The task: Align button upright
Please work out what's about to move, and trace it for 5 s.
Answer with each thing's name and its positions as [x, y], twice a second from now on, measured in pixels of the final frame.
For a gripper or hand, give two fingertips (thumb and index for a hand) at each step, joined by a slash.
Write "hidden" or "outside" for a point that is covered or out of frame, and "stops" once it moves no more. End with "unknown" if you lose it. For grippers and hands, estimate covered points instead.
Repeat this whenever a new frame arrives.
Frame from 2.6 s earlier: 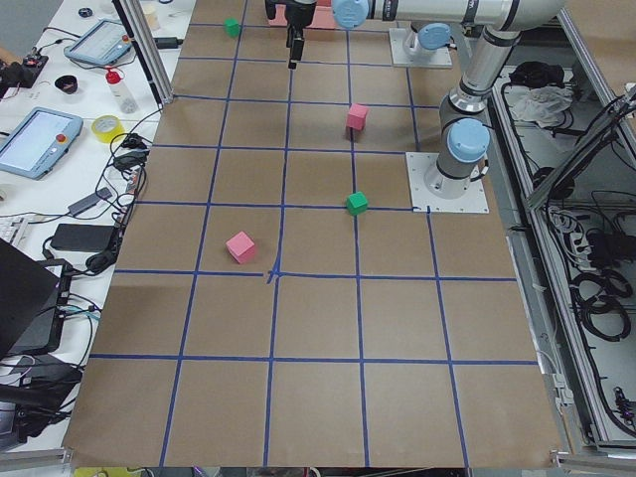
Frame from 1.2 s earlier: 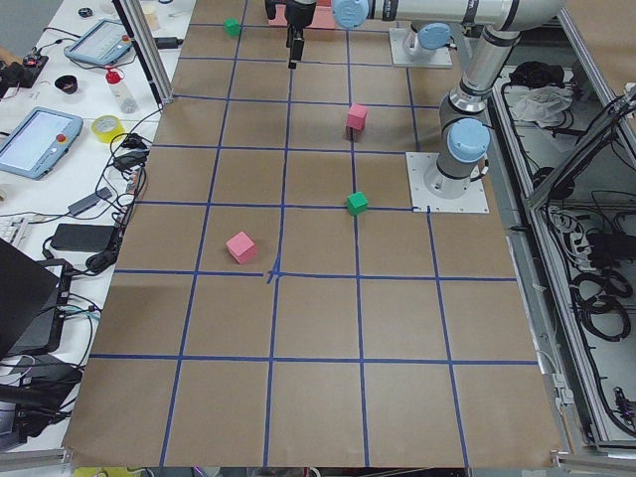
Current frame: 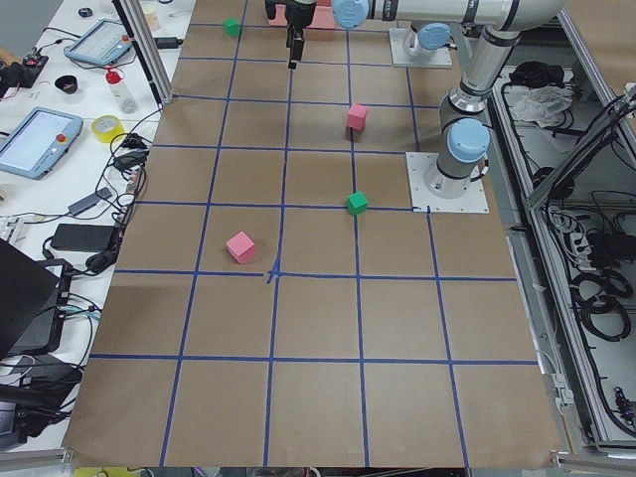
robot's right gripper: outside outside outside outside outside outside [298, 12]/[302, 3] [302, 15]/[305, 4] [306, 17]/[308, 10] [305, 11]/[307, 7] outside

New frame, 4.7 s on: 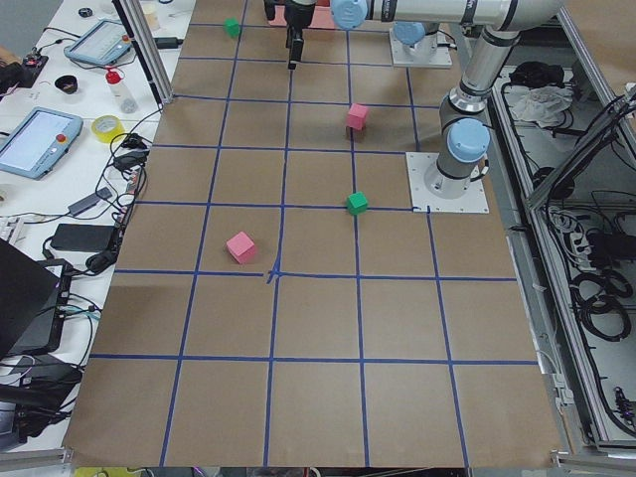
yellow-capped black push button: hidden hidden hidden hidden [265, 74] [267, 81] [270, 93] [272, 101] stops
robot's right gripper: [305, 6]/[306, 2] outside outside [273, 25]/[271, 20] [271, 68]/[269, 63] [273, 91]/[272, 86] [276, 105]/[276, 99] [276, 104]/[276, 97] [273, 87]/[272, 72] [277, 42]/[274, 27] [292, 7]/outside

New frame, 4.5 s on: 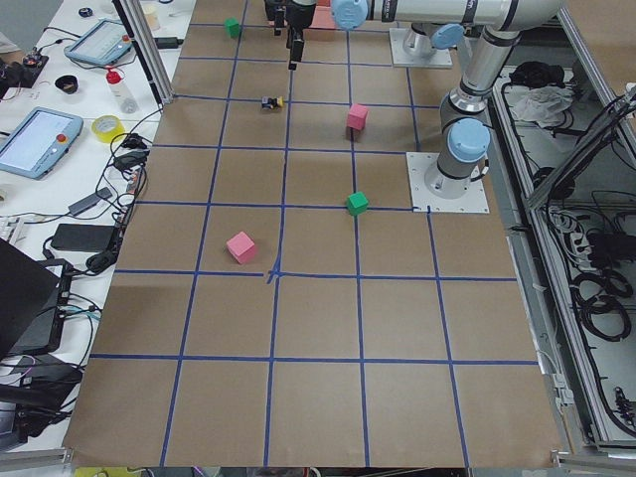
human hand: outside outside outside [2, 69]/[5, 66] [2, 69]/[5, 66] [4, 67]/[9, 64] [6, 65]/[13, 62] [9, 64]/[17, 60] stops
robot's left gripper: [292, 70]/[289, 51] [292, 71]/[289, 51] [292, 71]/[289, 51] [292, 71]/[289, 52] [293, 76]/[291, 57] [289, 77]/[287, 58] [289, 73]/[285, 54] [285, 79]/[283, 61] [287, 89]/[286, 74] [286, 98]/[287, 82] [286, 103]/[287, 89]
robot's right gripper: [278, 38]/[275, 22] [294, 5]/outside outside outside outside outside outside outside outside stops

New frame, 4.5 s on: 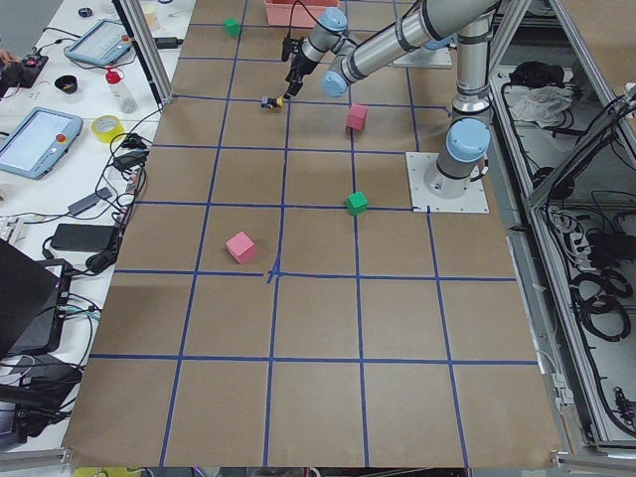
yellow-capped black push button: [272, 102] [272, 102] [272, 102] [272, 102] [272, 102] [272, 102] [272, 101] [270, 95] [268, 89] [267, 85] hidden
robot's left gripper: [286, 99]/[287, 83] [286, 104]/[287, 89] [284, 106]/[284, 91] [282, 110]/[282, 96] [280, 110]/[280, 97] [280, 108]/[280, 96] [279, 106]/[279, 99] [278, 102]/[278, 95] [273, 89]/[273, 82] [283, 91]/[282, 82] [294, 79]/[288, 71]

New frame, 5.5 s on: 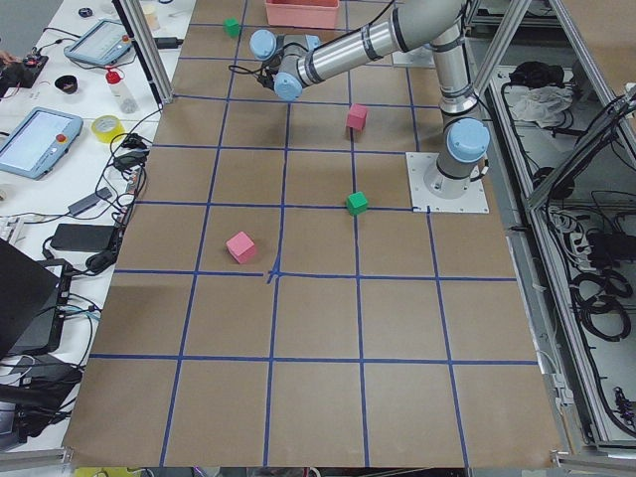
human hand: [9, 64]/[18, 60] [9, 64]/[18, 60] [9, 64]/[18, 60] [9, 64]/[18, 60] [9, 64]/[18, 60] [9, 64]/[18, 60] [9, 64]/[18, 60] [9, 64]/[18, 60] [25, 34]/[32, 34] [53, 4]/[59, 8] [82, 3]/[90, 4]
robot's left gripper: [296, 78]/[288, 74] [292, 87]/[283, 83] [294, 88]/[286, 85] [295, 88]/[286, 84] [296, 91]/[284, 85] [294, 90]/[275, 78] [289, 101]/[276, 82] [296, 99]/[293, 79] [295, 77]/[297, 58] [298, 62]/[302, 43] [300, 58]/[305, 39]

